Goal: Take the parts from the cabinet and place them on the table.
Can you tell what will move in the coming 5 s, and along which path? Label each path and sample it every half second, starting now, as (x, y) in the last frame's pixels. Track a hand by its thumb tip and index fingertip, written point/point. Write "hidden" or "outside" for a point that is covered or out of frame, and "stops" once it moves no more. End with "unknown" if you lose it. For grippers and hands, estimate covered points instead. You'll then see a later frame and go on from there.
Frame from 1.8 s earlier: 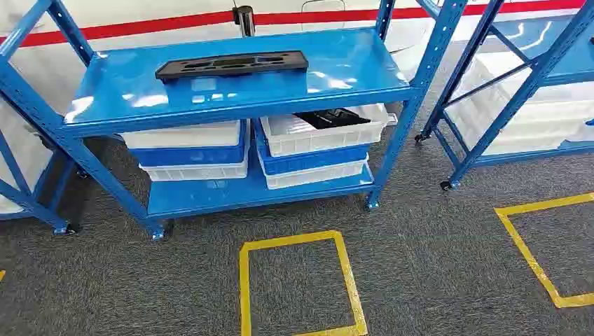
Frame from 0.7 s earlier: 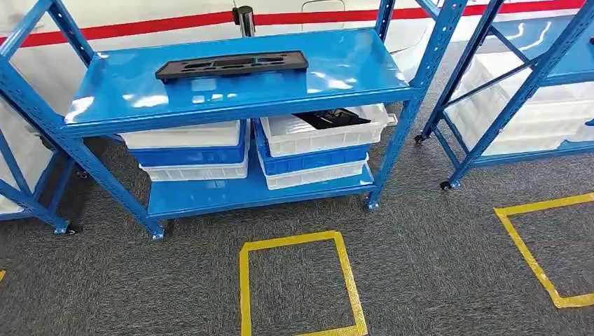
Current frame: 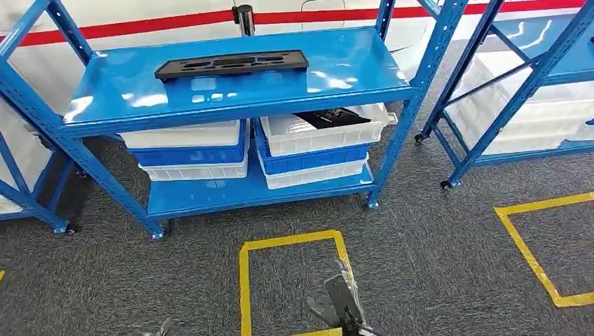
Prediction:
black plastic license plate holder: (232, 65) (232, 65) (232, 65) (232, 65) (232, 65) (227, 67) (199, 74) (196, 83) (195, 90) (196, 103) (188, 125)
right robot hand: (308, 302)/(337, 261) (303, 244)/(311, 186) (268, 194)/(256, 131) (240, 152)/(213, 88) (244, 147)/(215, 87) (253, 136)/(231, 71) (263, 126)/(258, 58) (264, 124)/(261, 57) (265, 122)/(263, 55) (268, 121)/(268, 53) (272, 123)/(272, 56)
left robot hand: (169, 320)/(162, 333) outside outside (215, 317)/(205, 323) (219, 312)/(208, 317) (213, 304)/(203, 310) (170, 297)/(182, 288) (162, 298)/(176, 287) (152, 302)/(167, 290) (144, 319)/(158, 307) (143, 331)/(155, 319)

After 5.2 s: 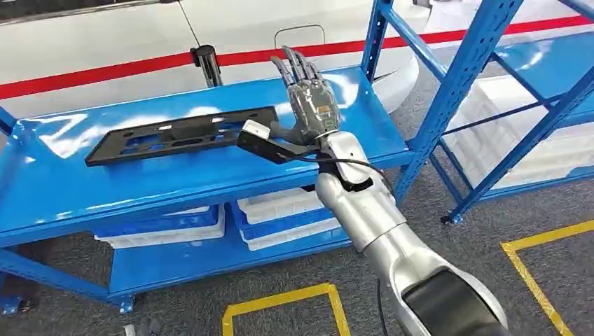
black plastic license plate holder: (184, 136) (173, 159) (172, 165) (171, 172) (171, 174) (172, 174) (172, 174) (172, 174) (172, 175) (169, 175) (156, 170)
right robot hand: (273, 124)/(273, 58) (289, 133)/(293, 67) (271, 152)/(267, 90) (252, 171)/(241, 112) (237, 194)/(220, 140) (221, 218)/(201, 169) (228, 214)/(210, 168) (241, 196)/(229, 159) (240, 187)/(234, 167) (239, 185)/(231, 167) (241, 176)/(235, 159)

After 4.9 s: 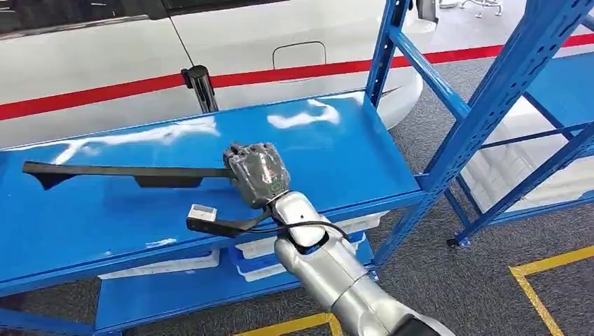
black plastic license plate holder: (153, 174) (169, 150) (185, 126) (200, 102) (209, 106) (221, 116) (235, 130) (246, 135) (247, 139) (245, 138) (257, 140)
right robot hand: (235, 180)/(228, 162) (265, 161)/(261, 145) (294, 142)/(294, 128) (324, 123)/(327, 110) (329, 128)/(332, 113) (336, 138)/(338, 121) (349, 157)/(353, 140) (361, 166)/(364, 150) (357, 172)/(360, 156) (348, 171)/(351, 154) (355, 174)/(358, 159)

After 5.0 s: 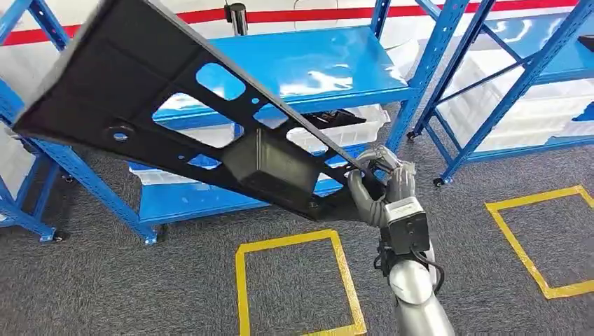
black plastic license plate holder: (257, 140) (263, 137) (265, 138) (264, 134) (264, 137) (265, 140) (273, 136) (279, 136) (285, 136) (291, 136) (295, 141)
right robot hand: (355, 174)/(358, 159) (352, 174)/(355, 159) (354, 174)/(356, 159) (351, 168)/(355, 153) (352, 174)/(355, 158) (352, 175)/(355, 160) (352, 174)/(356, 158) (356, 177)/(362, 161) (361, 180)/(368, 163) (366, 183)/(373, 166) (369, 187)/(377, 171)

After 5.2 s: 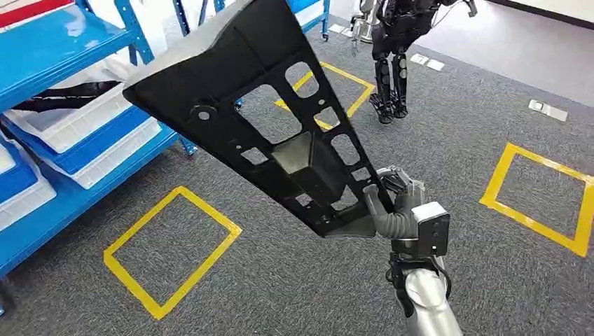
black plastic license plate holder: (297, 143) (280, 144) (274, 139) (268, 135) (262, 127) (258, 108) (259, 101) (268, 101) (276, 103) (281, 106) (288, 124)
right robot hand: (370, 188)/(379, 173) (363, 177)/(368, 162) (361, 166)/(365, 150) (359, 155)/(361, 137) (358, 143)/(359, 123) (361, 126)/(362, 105) (364, 120)/(364, 98) (368, 122)/(368, 99) (373, 124)/(373, 101) (378, 125)/(377, 103) (384, 130)/(383, 106)

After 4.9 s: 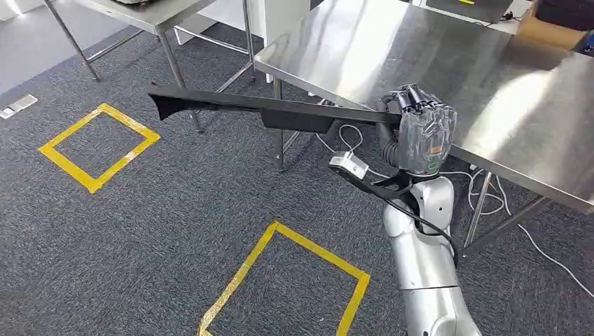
black plastic license plate holder: (284, 110) (306, 184) (311, 175) (325, 166) (343, 161) (352, 165) (358, 168) stops
right robot hand: (382, 125)/(383, 102) (390, 149)/(382, 123) (401, 148)/(394, 123) (415, 142)/(408, 116) (433, 138)/(428, 113) (441, 143)/(436, 119) (446, 148)/(442, 124) stops

